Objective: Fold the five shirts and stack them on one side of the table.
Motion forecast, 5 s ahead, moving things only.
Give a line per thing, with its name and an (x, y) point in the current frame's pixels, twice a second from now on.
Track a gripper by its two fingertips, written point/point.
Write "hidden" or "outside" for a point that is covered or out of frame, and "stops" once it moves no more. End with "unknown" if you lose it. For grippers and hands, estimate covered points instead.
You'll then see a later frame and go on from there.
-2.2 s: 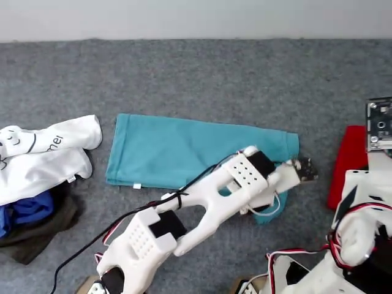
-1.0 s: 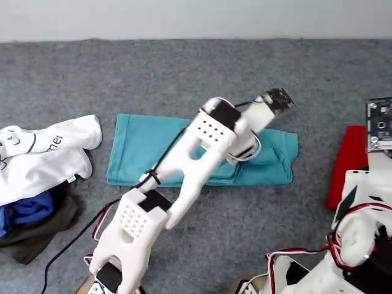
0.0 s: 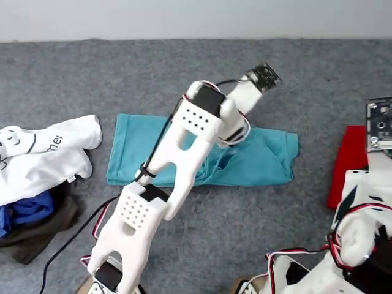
teal shirt: (197, 154) (197, 154) (197, 154) (197, 154) (197, 154) (197, 154) (197, 154) (197, 154) (196, 153) (214, 154) (231, 155)
left gripper: (225, 143)/(229, 146) (206, 143)/(211, 145) (206, 149)/(211, 151) (205, 156)/(211, 158) (204, 162)/(211, 165) (157, 155)/(176, 157) (109, 148)/(141, 149) (103, 154)/(131, 155) (114, 143)/(123, 144) (168, 135)/(172, 137) (221, 138)/(225, 141)

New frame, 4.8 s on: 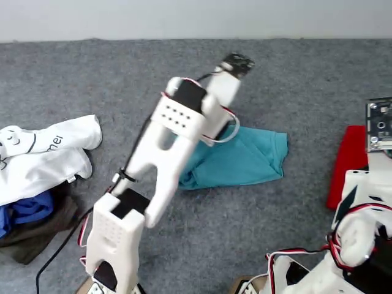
teal shirt: (228, 154) (235, 155) (235, 155) (235, 156) (235, 157) (235, 158) stops
left gripper: (206, 132)/(211, 135) (243, 146)/(247, 149) (233, 136)/(256, 152) (197, 149)/(211, 156) (215, 164)/(225, 170) (232, 179)/(240, 185) (250, 195)/(254, 199) (169, 180)/(178, 181) (88, 165)/(102, 164) (7, 150)/(26, 146) (6, 152)/(24, 148)
right gripper: (375, 190)/(381, 190) (374, 189)/(380, 189) (364, 201)/(370, 201) (363, 202)/(369, 202) (363, 202)/(369, 202) (363, 202)/(369, 202) (363, 202)/(369, 202) (330, 182)/(339, 181) (297, 162)/(309, 160) (265, 142)/(278, 138) (263, 141)/(272, 138)

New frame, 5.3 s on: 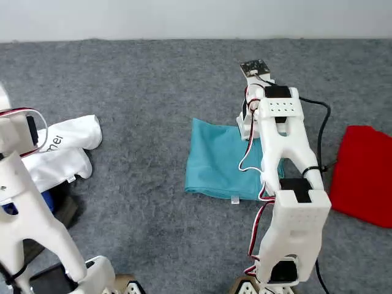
teal shirt: (235, 161) (239, 156) (243, 151) (243, 153) (243, 154) (241, 155) (241, 156) (241, 156) (254, 158) (269, 160) (266, 152)
right gripper: (262, 140)/(268, 138) (275, 133)/(281, 131) (288, 127)/(294, 124) (245, 143)/(255, 138) (202, 160)/(216, 152) (202, 183)/(208, 178) (241, 153)/(257, 146) (252, 153)/(275, 151) (271, 153)/(287, 151) (292, 153)/(296, 149) (280, 146)/(292, 145)

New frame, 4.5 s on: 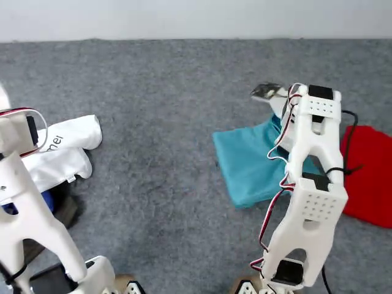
teal shirt: (269, 160) (266, 152) (262, 145) (260, 140) (264, 141) (281, 143) (344, 151) (373, 164) (374, 173) stops
right gripper: (292, 153)/(296, 149) (280, 146)/(292, 145) (268, 139)/(288, 142) (258, 141)/(280, 145) (264, 145)/(278, 147) (279, 141)/(288, 142) (350, 151)/(358, 153) outside outside outside outside

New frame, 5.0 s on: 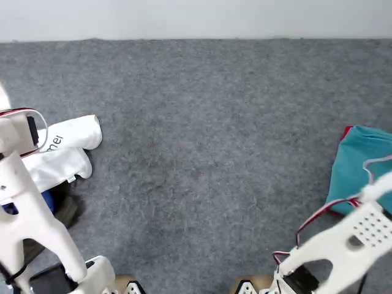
white printed shirt: (42, 157) (42, 157) (42, 157) (42, 157) (42, 157) (42, 157) (42, 157) (39, 156) (45, 147) (70, 139) (28, 132)
blue shirt: (22, 207) (22, 207) (22, 207) (22, 207) (22, 207) (22, 207) (22, 207) (22, 207) (39, 195) (73, 179) (48, 171)
dark olive shirt: (36, 224) (36, 224) (36, 224) (36, 224) (36, 224) (36, 224) (36, 224) (37, 222) (65, 199) (98, 177) (67, 153)
left gripper: (5, 153)/(23, 149) (5, 153)/(23, 149) (5, 153)/(23, 149) (4, 156)/(23, 152) (13, 161)/(39, 159) (38, 165)/(78, 167) (52, 167)/(87, 172) (73, 163)/(80, 165) (110, 126)/(115, 128) (135, 119)/(140, 122) (26, 92)/(31, 93)
right gripper: outside (361, 153)/(369, 151) (383, 145)/(390, 143) outside outside outside (352, 147)/(360, 147) (342, 169)/(350, 169) (338, 178)/(347, 178) (335, 185)/(343, 185) (333, 187)/(342, 187)

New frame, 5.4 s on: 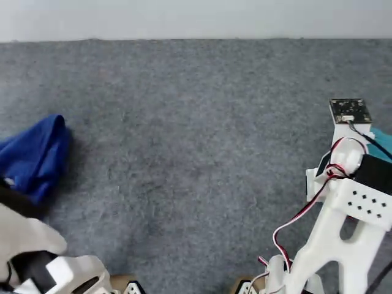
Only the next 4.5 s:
blue shirt: (33, 158) (36, 156) (36, 156) (36, 156) (36, 156) (37, 155) (57, 139) (86, 145) (116, 157) (132, 168)
dark olive shirt: (12, 205) (36, 205) (23, 200) (14, 201) (13, 210) (11, 214) (11, 214) (12, 213) stops
left gripper: outside outside outside outside (22, 151)/(59, 154) (38, 150)/(55, 153) (51, 106)/(58, 108) (63, 103)/(69, 105) (75, 113)/(81, 115) (65, 132)/(70, 134)
right gripper: (333, 187)/(342, 187) (333, 187)/(342, 187) (333, 187)/(342, 187) (332, 190)/(340, 190) (327, 195)/(336, 195) (325, 199)/(334, 199) (325, 199)/(334, 199) (325, 199)/(333, 199) (324, 199)/(333, 199) (317, 197)/(326, 197)

